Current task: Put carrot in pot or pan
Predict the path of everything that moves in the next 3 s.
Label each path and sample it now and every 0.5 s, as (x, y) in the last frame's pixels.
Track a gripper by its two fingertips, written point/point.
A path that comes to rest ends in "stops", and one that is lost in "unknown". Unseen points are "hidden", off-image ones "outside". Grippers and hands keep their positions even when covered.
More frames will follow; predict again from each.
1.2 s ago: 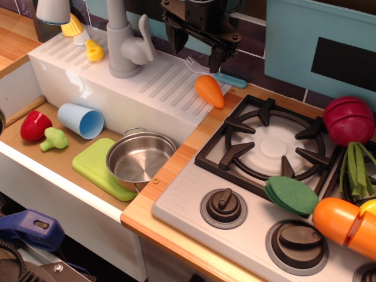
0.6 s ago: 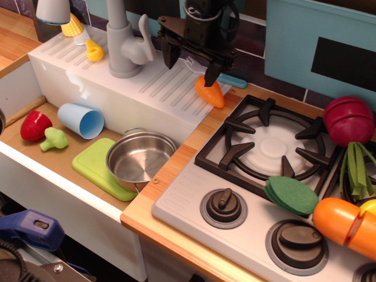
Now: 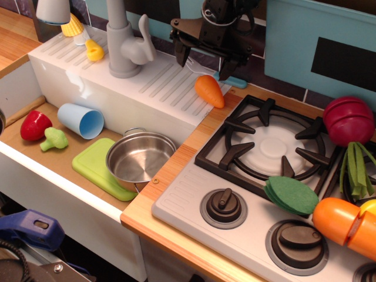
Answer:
small orange carrot: (209, 91) (209, 91) (208, 91) (205, 92) (203, 93) (197, 94) (173, 95)
black robot gripper: (182, 67)/(222, 81) (186, 75)/(225, 86) (188, 82)/(227, 91) (187, 88)/(225, 97) (187, 95)/(223, 102) (184, 95)/(213, 102) (159, 97)/(190, 107)

